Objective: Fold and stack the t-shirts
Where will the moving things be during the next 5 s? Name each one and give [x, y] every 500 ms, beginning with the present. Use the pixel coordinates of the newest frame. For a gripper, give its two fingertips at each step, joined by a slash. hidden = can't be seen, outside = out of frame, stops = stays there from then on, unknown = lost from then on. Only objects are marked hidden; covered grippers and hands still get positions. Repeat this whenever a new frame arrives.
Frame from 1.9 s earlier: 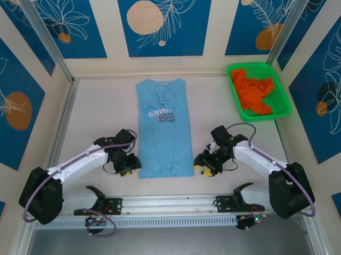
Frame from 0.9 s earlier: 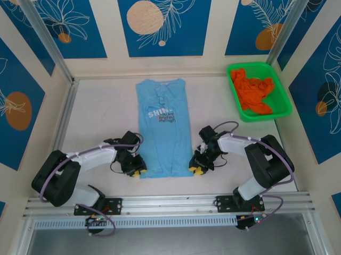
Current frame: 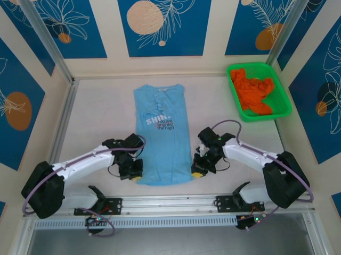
light blue t-shirt: [163, 135] [162, 119] [161, 115] [161, 115] [161, 115] [160, 119] [158, 124] stops
robot's left gripper: [139, 177]/[139, 177] [140, 134]/[140, 134] [140, 120]/[141, 119] [125, 118]/[132, 113] [149, 133]/[150, 132] [144, 148]/[145, 148] [136, 140]/[144, 138] [135, 135]/[144, 130] [138, 133]/[139, 133] [136, 128]/[136, 128] [124, 125]/[133, 120]
robot's right gripper: [193, 175]/[193, 175] [190, 129]/[190, 129] [183, 117]/[183, 117] [188, 119]/[194, 125] [180, 134]/[180, 135] [181, 147]/[181, 148] [174, 141]/[182, 145] [174, 127]/[182, 131] [178, 127]/[180, 128] [181, 121]/[182, 122] [182, 117]/[187, 123]

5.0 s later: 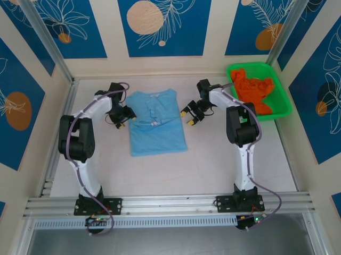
light blue t-shirt: [156, 123] [156, 123] [157, 123] [158, 123] [158, 123] [158, 123] [158, 123] [158, 123] [158, 123] [160, 131] [164, 143]
robot's left gripper: [124, 126]/[133, 120] [148, 127]/[149, 127] [151, 135]/[153, 134] [138, 128]/[142, 127] [128, 130]/[137, 126] [128, 145]/[138, 139] [134, 159]/[141, 152] [136, 158]/[140, 152] [138, 156]/[138, 156] [136, 158]/[136, 158] [134, 178]/[134, 178]
robot's right gripper: [182, 117]/[187, 123] [173, 123]/[174, 124] [170, 120]/[173, 122] [174, 120]/[177, 123] [172, 117]/[177, 123] [182, 122]/[190, 128] [182, 139]/[190, 144] [184, 144]/[191, 148] [188, 148]/[188, 149] [190, 156]/[190, 156] [196, 174]/[197, 174]

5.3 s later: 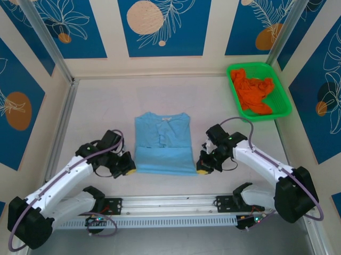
light blue t-shirt: [164, 145] [164, 140] [163, 137] [163, 135] [164, 134] [164, 134] [164, 134] [164, 134] [163, 130] [161, 126] [158, 126]
robot's left gripper: [135, 170]/[135, 170] [136, 155]/[136, 155] [135, 139]/[135, 139] [137, 117]/[142, 110] [129, 110]/[138, 101] [138, 118]/[145, 114] [140, 118]/[147, 114] [144, 117]/[145, 117] [142, 110]/[142, 110] [134, 112]/[134, 112] [119, 114]/[124, 110]
robot's right gripper: [198, 171]/[198, 171] [197, 157]/[198, 157] [194, 135]/[194, 135] [190, 118]/[194, 121] [195, 111]/[203, 119] [187, 114]/[195, 120] [187, 116]/[194, 121] [188, 117]/[190, 119] [187, 116]/[187, 116] [184, 107]/[185, 108] [183, 105]/[189, 112]

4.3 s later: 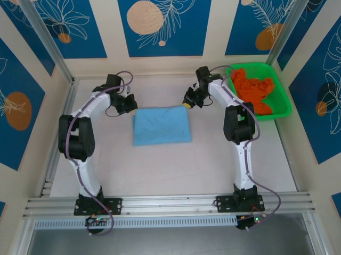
light blue t-shirt: [162, 126] [159, 126] [156, 126] [154, 126] [156, 131] [158, 133] [159, 132] [161, 130] [160, 128] [157, 125] [133, 111]
robot's left gripper: [136, 109]/[136, 109] [127, 112]/[127, 112] [117, 104]/[122, 100] [146, 139]/[150, 137] [128, 149]/[134, 147] [134, 114]/[138, 112] [136, 122]/[138, 121] [127, 119]/[133, 117] [132, 117]/[144, 112] [137, 120]/[139, 120] [114, 101]/[114, 101]
robot's right gripper: [184, 106]/[185, 106] [185, 102]/[191, 109] [170, 110]/[174, 113] [167, 134]/[171, 137] [170, 142]/[173, 144] [174, 122]/[176, 123] [176, 119]/[176, 119] [173, 109]/[180, 116] [183, 97]/[192, 103] [194, 122]/[203, 127] [211, 128]/[221, 134]

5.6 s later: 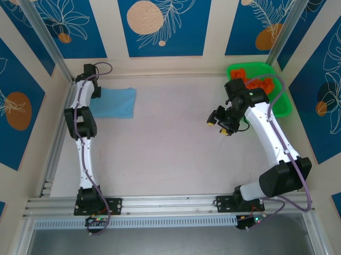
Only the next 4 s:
light blue t-shirt: [110, 103] [105, 101] [100, 100] stops
robot's left gripper: [91, 96]/[91, 96] [75, 91]/[85, 92] [69, 79]/[88, 73] [104, 115]/[123, 110] [79, 140]/[98, 132] [92, 129]/[110, 125] [95, 123]/[113, 121] [97, 124]/[116, 123] [99, 123]/[117, 123]
robot's right gripper: [211, 125]/[221, 131] [205, 123]/[215, 129] [206, 114]/[224, 123] [212, 123]/[233, 125] [214, 131]/[233, 130] [210, 123]/[227, 122] [213, 124]/[229, 122] [211, 124]/[227, 119] [214, 121]/[230, 118]

